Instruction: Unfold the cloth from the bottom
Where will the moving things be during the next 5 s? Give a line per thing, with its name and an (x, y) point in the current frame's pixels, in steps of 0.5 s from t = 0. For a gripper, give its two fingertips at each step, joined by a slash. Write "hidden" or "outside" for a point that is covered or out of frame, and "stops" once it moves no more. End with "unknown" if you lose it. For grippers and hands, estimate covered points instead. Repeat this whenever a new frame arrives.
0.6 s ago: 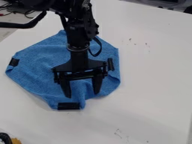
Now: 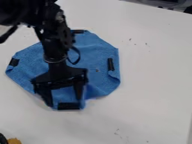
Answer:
blue cloth: (68, 68) (68, 68) (68, 68) (68, 71) (68, 72) (68, 72) (69, 74) (70, 79) (71, 84) (70, 87) (69, 90)
black robot gripper: (50, 106)/(79, 100) (50, 110)/(77, 104) (49, 114)/(75, 109) (57, 132)/(83, 127) (62, 143)/(90, 141) (57, 133)/(87, 126) (58, 110)/(85, 105) (62, 119)/(87, 111) (66, 128)/(89, 118) (63, 123)/(88, 115) (60, 118)/(87, 112)

